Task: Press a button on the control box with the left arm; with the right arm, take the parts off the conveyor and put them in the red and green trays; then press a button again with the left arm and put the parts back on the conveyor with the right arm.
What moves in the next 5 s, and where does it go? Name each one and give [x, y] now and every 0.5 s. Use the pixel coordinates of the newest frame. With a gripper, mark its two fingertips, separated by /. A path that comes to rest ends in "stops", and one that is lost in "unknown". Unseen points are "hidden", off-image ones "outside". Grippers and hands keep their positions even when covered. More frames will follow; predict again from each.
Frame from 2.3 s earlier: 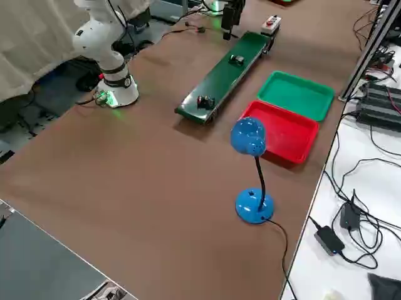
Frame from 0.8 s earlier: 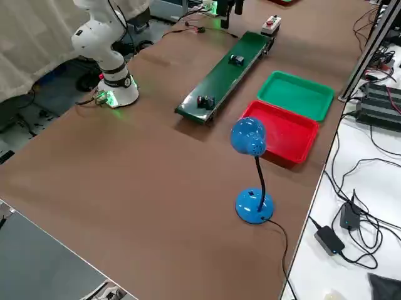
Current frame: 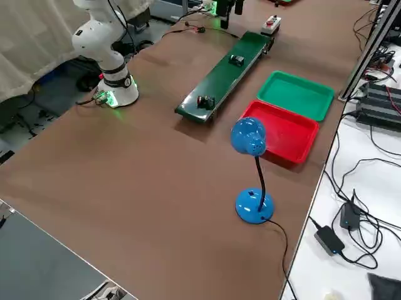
robot's left gripper: [278, 5]/[278, 5] [273, 14]/[273, 14] [272, 16]/[272, 16] [272, 18]/[272, 18] [271, 20]/[271, 20] [271, 20]/[271, 20] [274, 15]/[274, 15] outside outside outside outside
robot's right gripper: [225, 28]/[238, 15] [225, 28]/[238, 15] [225, 28]/[238, 15] [225, 28]/[238, 15] [225, 28]/[238, 15] [225, 28]/[238, 15] [225, 29]/[237, 16] [223, 34]/[234, 21] [219, 55]/[227, 40] [212, 75]/[217, 60] [209, 89]/[213, 75]

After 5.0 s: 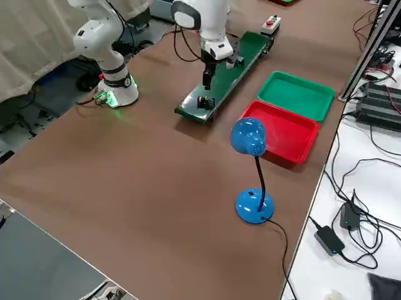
black push-button part with red cap: [206, 103] [206, 103] [206, 103] [206, 103] [206, 103] [211, 98] [220, 96] [245, 105] [259, 114] [258, 122] [258, 124]
robot's right gripper: [209, 89]/[213, 75] [211, 100]/[215, 86] [213, 107]/[216, 95] [207, 110]/[211, 98] [209, 107]/[211, 98] [209, 105]/[211, 100] [224, 91]/[225, 87] [252, 94]/[254, 89] [263, 119]/[265, 114] [259, 125]/[262, 120] [260, 128]/[262, 123]

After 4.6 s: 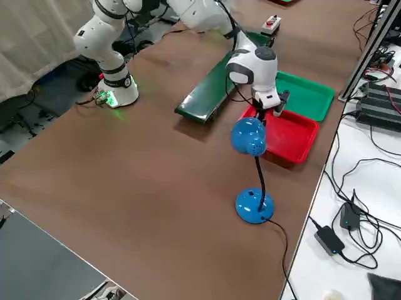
robot's right gripper: [260, 126]/[262, 121] [260, 128]/[262, 123] [261, 128]/[266, 119] [265, 111]/[270, 101] [263, 84]/[269, 70] [251, 46]/[256, 33] [244, 33]/[252, 22] [233, 40]/[242, 30] [231, 46]/[242, 37] [233, 59]/[244, 50] [235, 62]/[246, 54]

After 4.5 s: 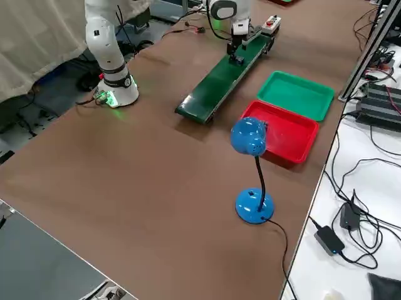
black push-button part with green cap: [236, 60] [236, 60] [236, 60] [236, 60] [242, 58] [249, 56] [257, 57] [273, 67] [280, 80] [278, 88] [276, 92]
robot's right gripper: [233, 59]/[244, 50] [235, 62]/[246, 54] [233, 66]/[243, 57] [234, 64]/[243, 56] [236, 63]/[241, 59] [238, 62]/[242, 59] [259, 60]/[264, 55] [275, 69]/[280, 64] [280, 86]/[284, 81] [278, 94]/[281, 89] [277, 95]/[281, 90]

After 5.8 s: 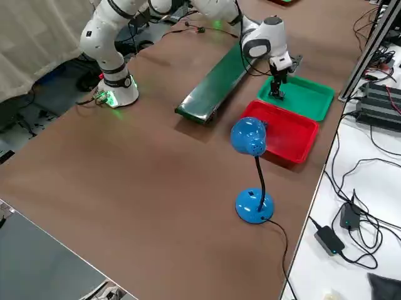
robot's left gripper: outside outside outside outside outside [280, 1]/[280, 1] [276, 11]/[276, 11] [275, 17]/[275, 17] stops
robot's right gripper: [278, 95]/[285, 83] [280, 73]/[285, 62] [277, 61]/[283, 49] [260, 47]/[269, 34] [241, 25]/[254, 11] [239, 26]/[252, 12] [237, 30]/[250, 16] [233, 35]/[248, 21] stops

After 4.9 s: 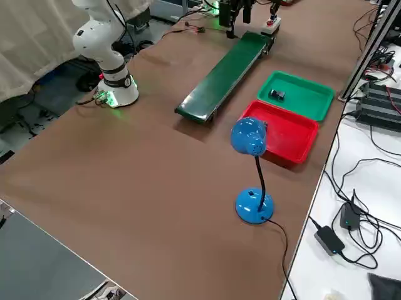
robot's left gripper: [273, 18]/[273, 18] [274, 17]/[274, 17] [288, 5]/[288, 5] outside outside outside outside outside stops
robot's right gripper: [232, 37]/[246, 23] [231, 37]/[246, 23] [231, 37]/[246, 23] [232, 37]/[246, 23] [232, 36]/[246, 23] [255, 43]/[262, 30] [274, 64]/[280, 52] [283, 82]/[289, 70] [284, 95]/[290, 83] [284, 95]/[290, 82] [278, 99]/[283, 87]

